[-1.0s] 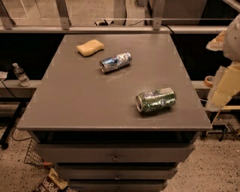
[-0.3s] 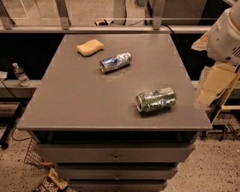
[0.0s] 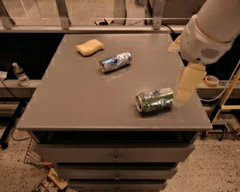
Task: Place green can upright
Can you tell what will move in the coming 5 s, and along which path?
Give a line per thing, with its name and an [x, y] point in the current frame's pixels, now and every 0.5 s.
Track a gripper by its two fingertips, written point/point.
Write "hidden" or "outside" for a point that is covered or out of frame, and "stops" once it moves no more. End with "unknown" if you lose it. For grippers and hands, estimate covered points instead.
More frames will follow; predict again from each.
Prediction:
green can: [156, 100] [156, 100] [156, 100] [156, 100] [156, 100] [155, 100] [155, 99] [155, 96] [159, 88] [157, 83] [158, 80]
robot gripper: [178, 105]/[170, 49] [162, 109]/[151, 58] [157, 116]/[147, 69] [156, 119]/[147, 77] [156, 121]/[147, 82] [153, 116]/[148, 89] [151, 111]/[149, 91] [151, 107]/[149, 87] [154, 100]/[149, 77] [153, 94]/[148, 72] [154, 90]/[150, 69]

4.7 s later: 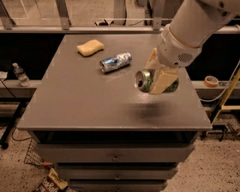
green can: [157, 81] [159, 79] [161, 77] [159, 79] [153, 83] [151, 83] [150, 83] [148, 84] [145, 88] [144, 88] [143, 88]
robot gripper: [152, 93]/[147, 71] [155, 88]/[151, 68] [158, 84]/[155, 66] [155, 83]/[155, 67] [149, 85]/[151, 71] [147, 86]/[150, 72] [145, 87]/[148, 73] [142, 88]/[146, 74] [140, 92]/[144, 78] [139, 92]/[142, 77] [137, 92]/[142, 77]

